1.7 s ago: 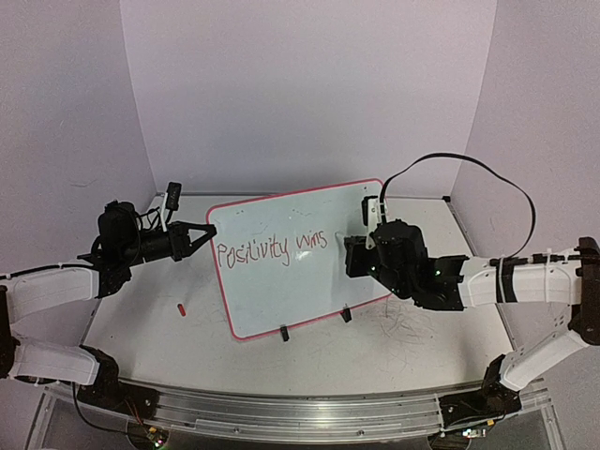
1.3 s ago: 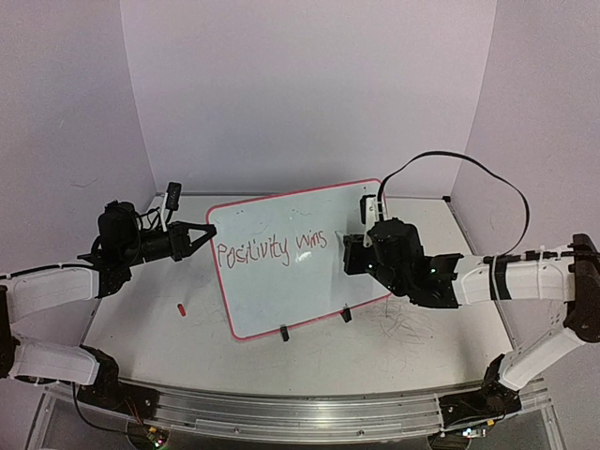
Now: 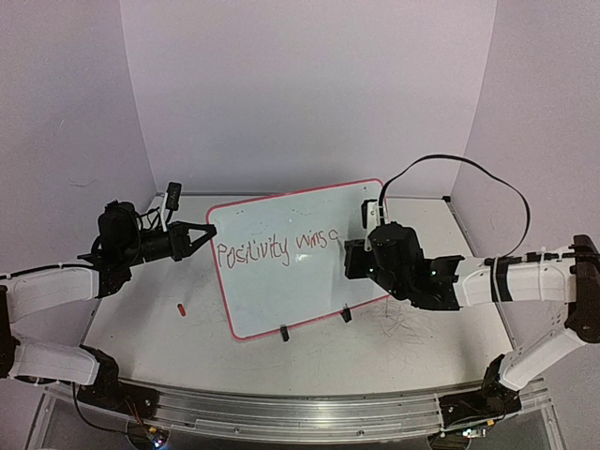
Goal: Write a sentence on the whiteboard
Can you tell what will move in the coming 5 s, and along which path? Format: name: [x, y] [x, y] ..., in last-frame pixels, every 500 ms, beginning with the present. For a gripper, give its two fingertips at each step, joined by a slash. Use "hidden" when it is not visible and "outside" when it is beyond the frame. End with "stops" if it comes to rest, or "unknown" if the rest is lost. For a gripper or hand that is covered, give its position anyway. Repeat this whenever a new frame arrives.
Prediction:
white marker pen: [354, 250] [353, 245] [355, 248] [356, 246] [356, 234] [356, 236] [360, 244] [363, 241] [361, 233] [364, 238] [369, 245]
right gripper: [345, 247]/[346, 242] [344, 243]/[345, 238] [345, 246]/[346, 240] [346, 243]/[347, 237] [347, 232]/[348, 226] [346, 234]/[347, 229] [350, 242]/[351, 236] [354, 239]/[355, 233] [352, 231]/[352, 226] [354, 236]/[355, 231] [359, 243]/[360, 237]

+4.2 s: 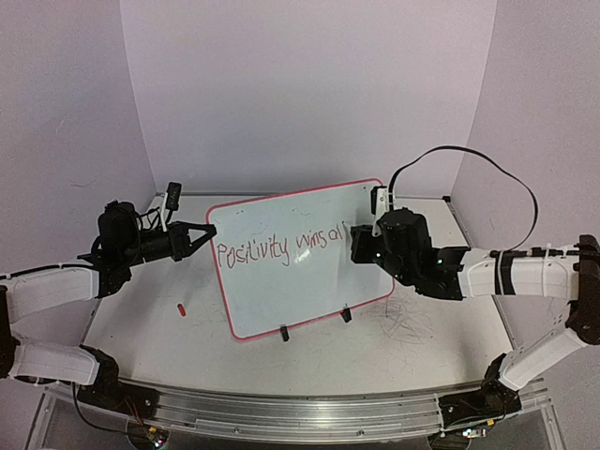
white marker pen: [361, 234] [366, 241] [369, 244] [369, 243] [369, 244] [368, 246] [379, 242] [391, 238] [401, 234] [405, 233] [399, 240]
left gripper: [216, 232]/[214, 227] [216, 232]/[214, 227] [216, 232]/[214, 227] [216, 232]/[214, 227] [216, 232]/[214, 227] [216, 232]/[214, 227] [215, 229]/[213, 224] [214, 227]/[212, 221] [208, 234]/[205, 228] [185, 269]/[185, 261] [172, 309]/[191, 303]
right gripper: [352, 233]/[352, 227] [357, 240]/[358, 234] [360, 242]/[361, 236] [360, 241]/[361, 236] [359, 243]/[360, 237] [359, 244]/[360, 239] [368, 241]/[369, 235] [379, 237]/[380, 230] [388, 233]/[390, 226] [393, 233]/[396, 226] [389, 242]/[392, 235]

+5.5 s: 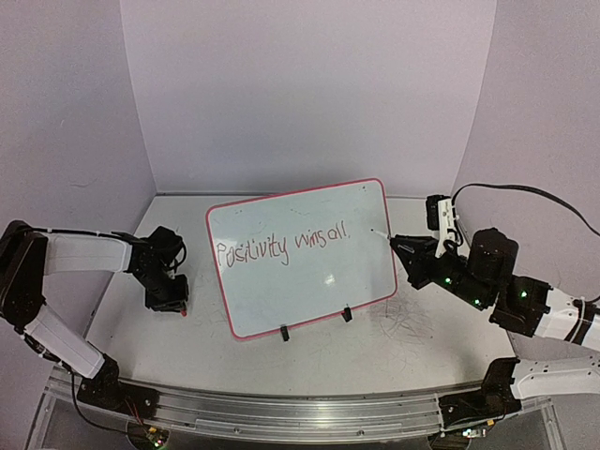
white marker pen: [399, 241] [354, 253] [266, 238] [250, 228] [242, 226] [239, 228] [243, 230] [239, 227] [243, 237] [245, 233] [239, 226]
red marker cap: [182, 309] [180, 220] [191, 220] [190, 220] stops
left gripper: [180, 311]/[186, 308] [184, 220]/[182, 212] [193, 221]/[191, 212] [191, 222]/[190, 212] stops
right gripper: [390, 243]/[393, 236] [348, 255]/[350, 247] [262, 242]/[264, 233] [244, 232]/[246, 223] [237, 231]/[239, 221] [234, 232]/[236, 222] [238, 234]/[240, 225] [233, 231]/[235, 222] [238, 240]/[240, 232] [238, 236]/[240, 227] [235, 230]/[236, 221]

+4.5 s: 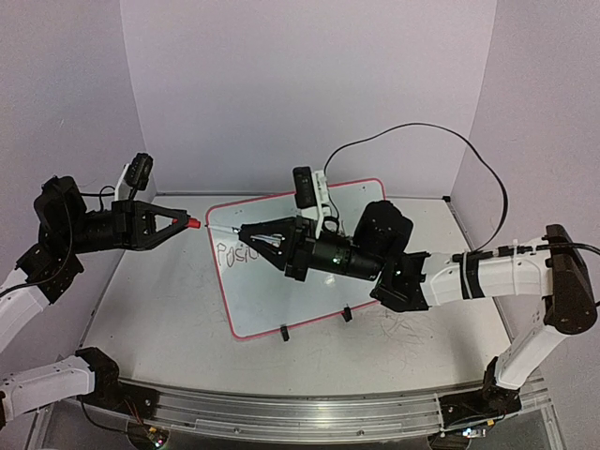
white marker pen: [245, 233] [238, 226] [239, 228] [236, 231] [228, 230] [208, 210] [190, 170] [319, 230] [394, 273] [422, 295] [413, 301]
red marker cap: [187, 222] [187, 222] [186, 222] [185, 222] [184, 221] [174, 205] [157, 165] [292, 223] [376, 269] [409, 289] [400, 287]
left gripper: [188, 224]/[187, 214] [188, 224]/[187, 214] [187, 224]/[186, 214] [187, 223]/[184, 213] [186, 223]/[184, 213] [177, 206]/[174, 197] [160, 165]/[155, 156] [200, 206]/[198, 197] [205, 201]/[201, 193] [192, 180]/[188, 172] [168, 148]/[164, 140]
right gripper: [238, 235]/[240, 227] [234, 230]/[236, 220] [234, 232]/[236, 222] [232, 235]/[234, 226] [222, 233]/[223, 225] [200, 213]/[201, 204] [180, 172]/[182, 163] [313, 234]/[315, 225] [389, 276]/[390, 269] [443, 258]/[445, 253] [482, 191]/[485, 185]

